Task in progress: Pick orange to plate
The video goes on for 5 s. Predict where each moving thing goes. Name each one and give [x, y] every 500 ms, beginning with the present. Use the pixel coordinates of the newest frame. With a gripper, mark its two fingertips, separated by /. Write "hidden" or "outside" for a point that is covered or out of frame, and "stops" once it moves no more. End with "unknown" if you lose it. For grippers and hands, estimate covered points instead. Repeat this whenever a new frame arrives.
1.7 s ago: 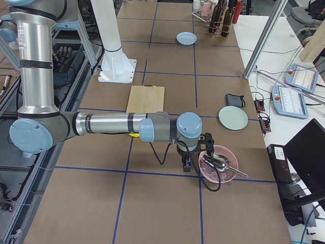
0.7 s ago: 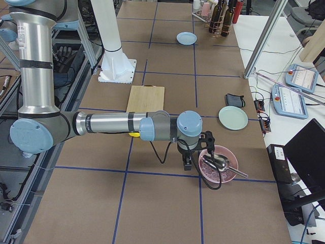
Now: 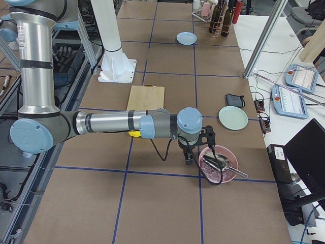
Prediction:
light blue plate: [186, 38] [186, 38] [186, 38] [186, 38] [186, 38] [186, 38] [187, 36] [190, 38] [194, 43] [191, 58] [187, 67]
robot's left gripper: outside/[186, 2] [188, 11]/[186, 14] [187, 20]/[187, 24] [186, 28]/[186, 32] [186, 32]/[186, 34] [186, 33]/[186, 34] [186, 32]/[186, 33] [189, 24]/[189, 24] [192, 35]/[192, 35] [186, 53]/[186, 53] [184, 61]/[184, 61]
robot's right gripper: [185, 142]/[188, 160] [187, 136]/[189, 154] [188, 133]/[190, 151] [190, 132]/[192, 149] [190, 131]/[192, 149] [191, 131]/[193, 149] [192, 130]/[193, 148] [194, 127]/[195, 145] [196, 117]/[196, 133] [198, 105]/[197, 120] [199, 100]/[198, 115]

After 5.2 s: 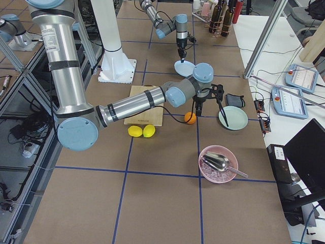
orange: [190, 118] [190, 118] [190, 118] [190, 118] [190, 118] [190, 118] [190, 118] [190, 118] [190, 118] [190, 110] [191, 95]
robot's left gripper: [182, 62]/[182, 62] [180, 63]/[180, 64] [180, 55]/[183, 57] [185, 48]/[189, 49] [191, 39]/[195, 40] [195, 29]/[197, 32] [196, 27]/[198, 29] [196, 27]/[198, 29] [196, 26]/[197, 29] [197, 24]/[198, 27] [200, 14]/[200, 19]
robot's right gripper: [199, 99]/[198, 114] [199, 98]/[198, 113] [198, 99]/[197, 113] [195, 100]/[195, 113] [193, 103]/[193, 115] [191, 107]/[191, 118] [189, 111]/[190, 121] [190, 112]/[191, 122] [191, 112]/[192, 122] [192, 111]/[193, 119] [193, 94]/[194, 103]

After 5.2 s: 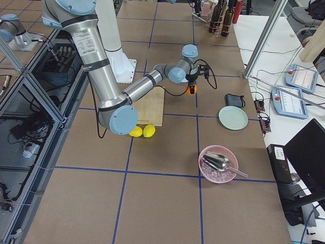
orange: [191, 88] [189, 79] [187, 70] [186, 70] [186, 71] [186, 72] hidden hidden hidden hidden hidden
robot's left gripper: [200, 10]/[199, 16] outside/[197, 5] outside/[194, 0] outside outside outside outside outside outside stops
robot's right gripper: [192, 85]/[192, 93] [188, 70]/[188, 78] [188, 67]/[189, 74] [187, 66]/[187, 73] [186, 67]/[186, 74] [188, 63]/[189, 71] [196, 68]/[199, 76] [202, 94]/[208, 105] [194, 126]/[199, 142] [185, 141]/[189, 159] [177, 150]/[180, 169]

